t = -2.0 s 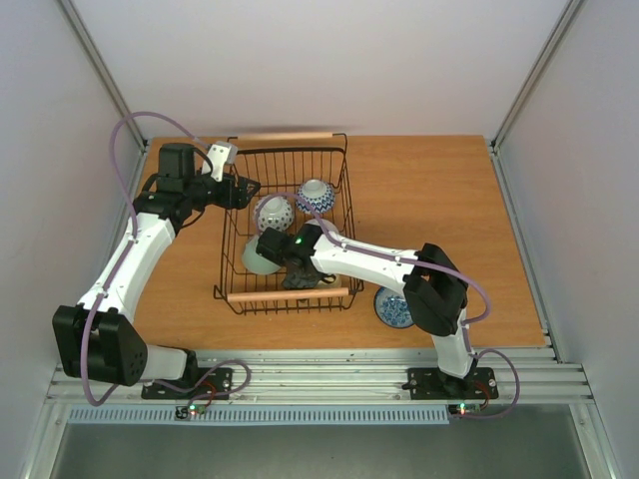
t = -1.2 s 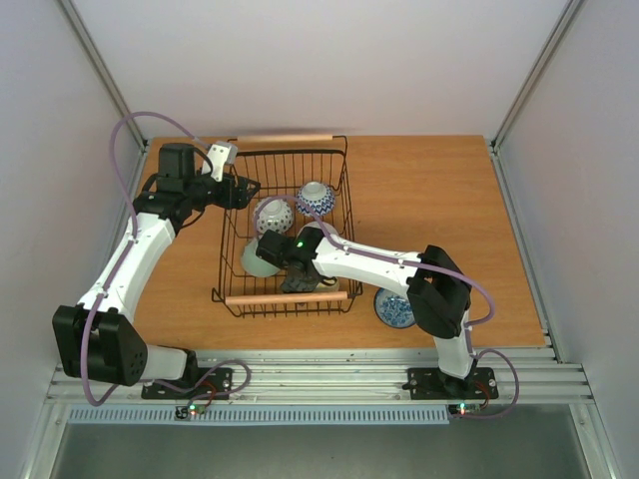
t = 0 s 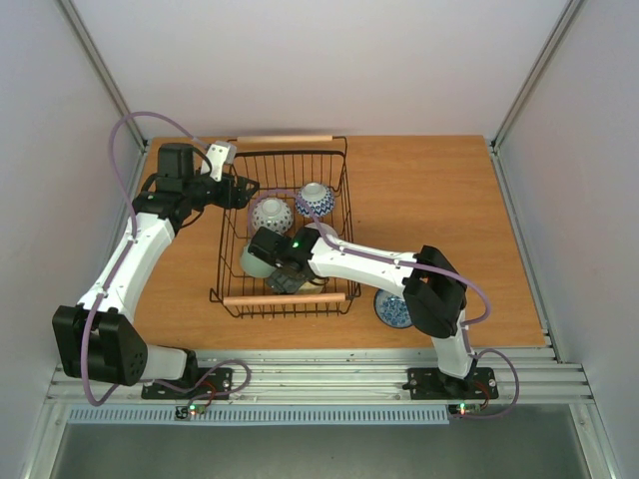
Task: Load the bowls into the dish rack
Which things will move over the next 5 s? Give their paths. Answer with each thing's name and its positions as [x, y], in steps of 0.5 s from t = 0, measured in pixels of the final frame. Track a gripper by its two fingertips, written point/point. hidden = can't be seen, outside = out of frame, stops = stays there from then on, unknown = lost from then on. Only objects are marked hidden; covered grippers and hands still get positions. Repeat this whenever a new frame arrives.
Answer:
blue floral bowl: [397, 305] [397, 305] [397, 305] [397, 305] [397, 305] [397, 305] [397, 305] [397, 305] [396, 305] [397, 300] [398, 268]
cream bowl: [307, 279] [302, 280] [301, 282] [299, 295] [300, 307] stops
plain white bowl: [318, 242] [318, 242] [318, 244] [317, 252] [316, 257] stops
robot's right gripper: [272, 292]/[289, 259] [265, 295]/[282, 261] [264, 297]/[280, 263] [261, 304]/[276, 269] [260, 306]/[275, 270] [287, 268]/[311, 235] [377, 252]/[405, 241] [404, 295]/[424, 292] [398, 307]/[410, 306] [397, 300]/[398, 300] [413, 266]/[414, 266]

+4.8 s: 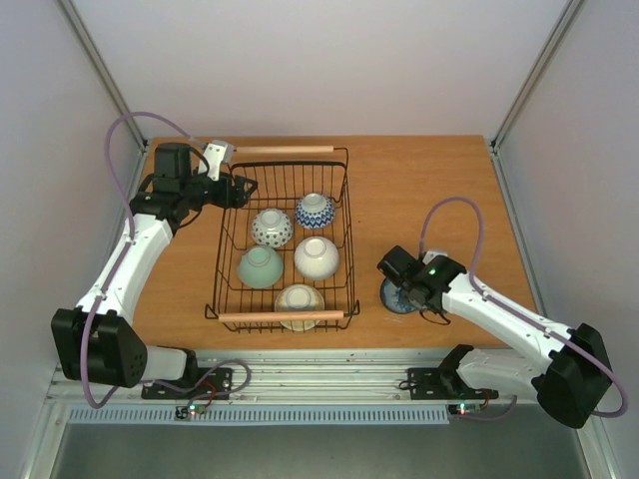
blue floral bowl: [403, 292] [387, 219] [326, 216] [309, 215] [294, 217] [290, 218] [287, 218] [279, 205] stops
robot's left gripper: [233, 175]/[257, 184] [234, 176]/[258, 184] [257, 183]/[271, 189] [277, 204]/[291, 213] [278, 206]/[290, 214] [280, 210]/[281, 210] [282, 211]/[283, 212] [275, 201]/[275, 201] [277, 204]/[277, 205] stops
robot's right gripper: [410, 289]/[412, 289] [399, 213]/[400, 213] [340, 203]/[341, 203] [318, 202]/[319, 201] [301, 202]/[302, 201] [290, 200]/[299, 194] [289, 216]/[314, 195] [281, 242]/[298, 215] [280, 246]/[292, 215] [279, 242]/[292, 211] [280, 243]/[298, 206]

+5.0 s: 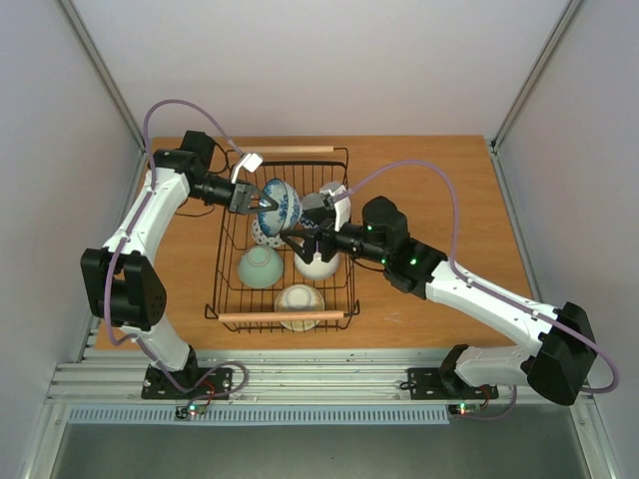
blue floral bowl: [280, 208] [281, 209] [283, 208] [289, 211] [286, 228] [272, 246] [267, 259] [261, 263] [258, 268] [259, 264] [254, 264]
white dotted bowl: [272, 228] [272, 228] [272, 228] [272, 228] [272, 228] [272, 228] [272, 228] [272, 228] [271, 224] [271, 211] [272, 204]
pale green bowl: [260, 266] [260, 266] [260, 266] [260, 266] [260, 266] [260, 266] [260, 266] [260, 266] [258, 261] [257, 247] [255, 241]
robot's left gripper: [278, 205]/[278, 205] [279, 206]/[279, 207] [278, 203]/[279, 203] [273, 201]/[281, 206] [239, 180]/[258, 189] [234, 178]/[254, 185] [231, 177]/[252, 184] stops
robot's right gripper: [279, 242]/[297, 204] [273, 237]/[292, 200] [277, 228]/[289, 206] [281, 233]/[295, 207] [283, 246]/[287, 216] [281, 265]/[274, 235] [276, 270]/[266, 244] [268, 271]/[258, 246] [264, 282]/[253, 258] [266, 278]/[255, 253] [260, 274]/[248, 251]

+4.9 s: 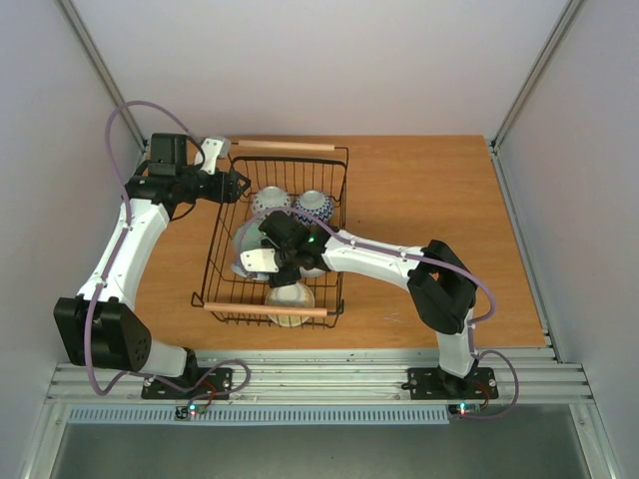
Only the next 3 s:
blue floral bowl: [254, 263] [254, 272] [249, 284] [246, 292] stops
pale green bowl: [255, 241] [255, 241] [258, 247] [261, 253] stops
robot's right gripper: [261, 275]/[248, 251] [264, 275]/[249, 246] [270, 274]/[253, 242] [267, 265]/[252, 231] [270, 232]/[274, 191] [305, 218]/[330, 185] [331, 235]/[363, 209]

